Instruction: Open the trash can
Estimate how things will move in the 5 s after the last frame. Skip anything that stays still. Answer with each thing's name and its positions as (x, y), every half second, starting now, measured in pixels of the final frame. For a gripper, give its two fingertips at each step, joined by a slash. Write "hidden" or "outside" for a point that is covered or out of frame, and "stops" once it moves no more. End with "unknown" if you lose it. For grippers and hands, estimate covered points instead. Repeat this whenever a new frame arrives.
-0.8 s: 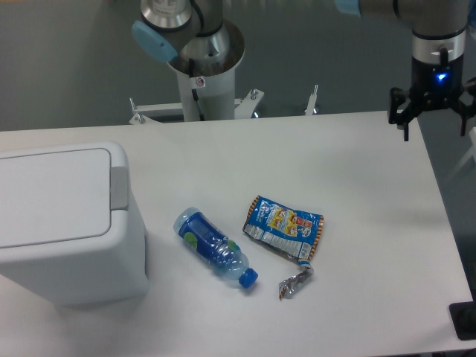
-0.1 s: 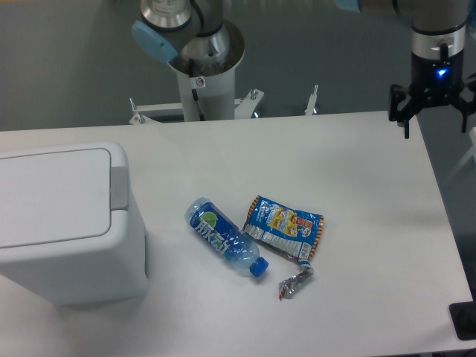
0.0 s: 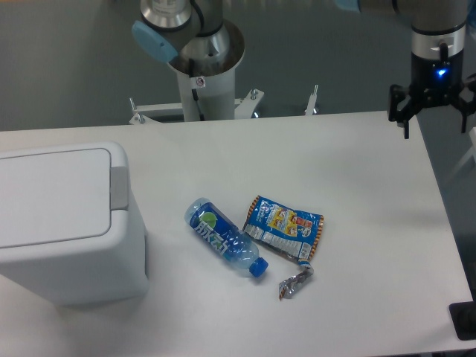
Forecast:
blue plastic bottle: (225, 237) (216, 245) (213, 248) (221, 240) (223, 238) (216, 245) (214, 247) (218, 243) (220, 242) (214, 247) (218, 244)
gripper: (462, 130)/(409, 136) (461, 130)/(409, 139) (441, 147)/(389, 157) (392, 174)/(341, 187) (318, 184)/(264, 194) (237, 194)/(179, 197) (199, 184)/(141, 183) (186, 188)/(129, 186) (184, 194)/(127, 191) (176, 196)/(120, 192) (177, 197)/(121, 194)

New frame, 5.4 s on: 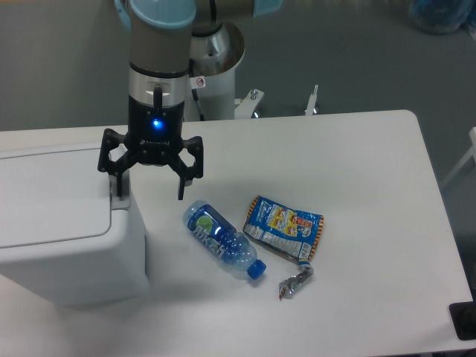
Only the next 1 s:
blue plastic bottle: (223, 239) (220, 242) (216, 246)
gripper: (178, 197)/(122, 194) (178, 197)/(122, 194) (244, 175)/(182, 178)

